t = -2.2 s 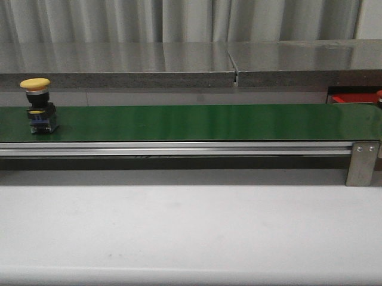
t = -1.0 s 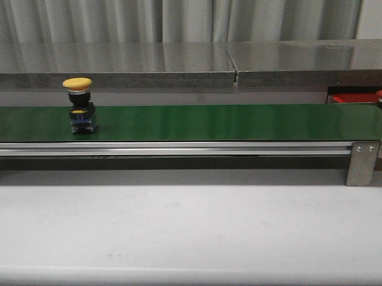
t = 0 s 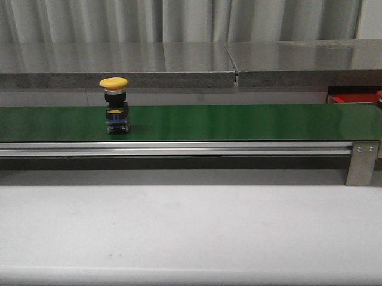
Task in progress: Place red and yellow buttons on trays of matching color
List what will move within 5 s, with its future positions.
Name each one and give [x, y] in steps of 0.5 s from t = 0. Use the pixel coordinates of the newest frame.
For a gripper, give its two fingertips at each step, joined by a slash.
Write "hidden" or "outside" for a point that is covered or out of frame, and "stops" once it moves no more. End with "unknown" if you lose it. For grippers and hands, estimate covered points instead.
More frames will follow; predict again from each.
yellow push button: [116, 105] [132, 105] [150, 105] [167, 105] [184, 105] [200, 105] [216, 105] [233, 105] [250, 104] [261, 103] [290, 80]
red push button: hidden hidden hidden hidden [4, 105] [11, 105] [25, 104] [40, 104] [56, 104] [72, 104] [89, 104]
robot's right gripper: outside outside outside outside outside outside outside [290, 33]/[327, 32] [249, 64]/[290, 67] [253, 90]/[279, 90] [268, 71]/[291, 71]

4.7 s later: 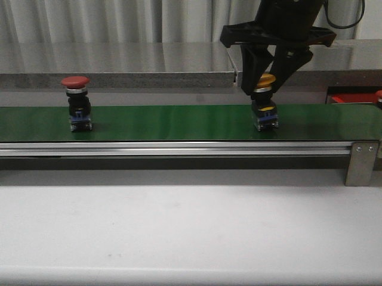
yellow push button: [264, 102] [307, 64] hidden hidden hidden hidden hidden hidden hidden hidden hidden
red push button: [78, 104] [95, 104] [111, 104] [127, 104] [145, 103] [162, 103] [180, 103] [197, 103] [212, 102] [230, 102] [246, 102]
robot's right gripper: [256, 89]/[277, 88] [301, 50]/[326, 50] outside outside outside outside outside outside outside outside [375, 67]/outside

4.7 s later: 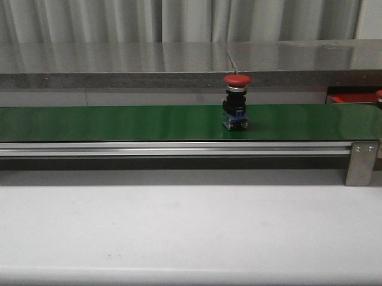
red push button: [236, 102] [252, 102] [268, 102] [287, 102] [301, 99] [307, 95] hidden hidden hidden hidden hidden
robot's right gripper: outside [354, 68]/[380, 67] [323, 70]/[345, 70] [299, 84]/[329, 83] [295, 88]/[312, 88] [335, 65]/[356, 66] outside outside outside outside outside

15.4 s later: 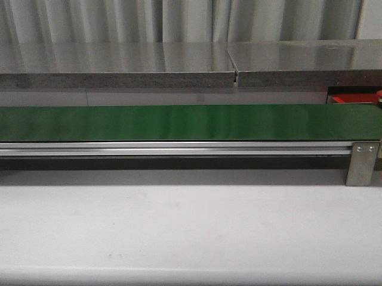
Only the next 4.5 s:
red push button: hidden hidden hidden hidden [2, 110] [8, 105] [22, 105] [40, 105] [57, 104] [74, 104]

